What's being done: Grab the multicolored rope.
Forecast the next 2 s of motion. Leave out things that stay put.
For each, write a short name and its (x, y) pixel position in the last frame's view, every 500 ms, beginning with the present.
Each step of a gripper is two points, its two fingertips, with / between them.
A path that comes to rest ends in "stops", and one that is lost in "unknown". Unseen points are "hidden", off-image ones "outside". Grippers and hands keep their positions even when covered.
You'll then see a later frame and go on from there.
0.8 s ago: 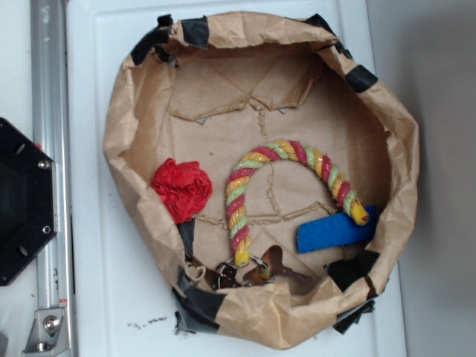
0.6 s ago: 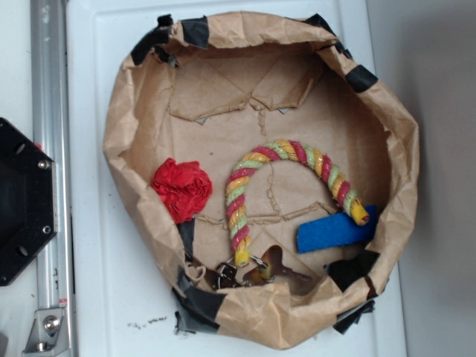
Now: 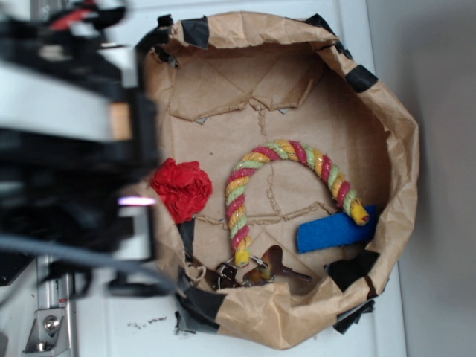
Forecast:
multicolored rope: (287, 186) (287, 186) (287, 186) (289, 186) (276, 179)
robot gripper: (145, 205)/(145, 123) (244, 186)/(257, 120) (287, 197)/(316, 139) (312, 194)/(337, 161) (309, 177)/(327, 156)

